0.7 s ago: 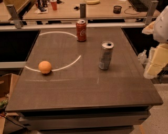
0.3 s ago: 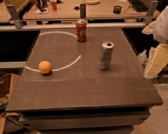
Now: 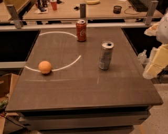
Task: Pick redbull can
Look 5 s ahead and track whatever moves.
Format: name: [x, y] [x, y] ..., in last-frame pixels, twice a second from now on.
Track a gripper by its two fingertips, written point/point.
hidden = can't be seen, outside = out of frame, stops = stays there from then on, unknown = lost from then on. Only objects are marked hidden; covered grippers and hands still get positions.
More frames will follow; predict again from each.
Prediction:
robot gripper: [147, 76]/[146, 33] [151, 78]/[162, 44] [153, 77]/[165, 48] [152, 76]/[161, 48] [152, 75]/[157, 49] [145, 76]/[155, 47] [133, 75]/[151, 44] [128, 71]/[145, 43] [122, 69]/[137, 43] [116, 68]/[129, 43] [111, 67]/[122, 43]

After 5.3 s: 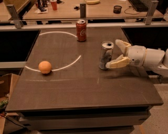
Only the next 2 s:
robot gripper: [107, 65]/[117, 42] [103, 64]/[112, 41] [101, 62]/[107, 42] [98, 59]/[102, 45] [96, 56]/[98, 48]

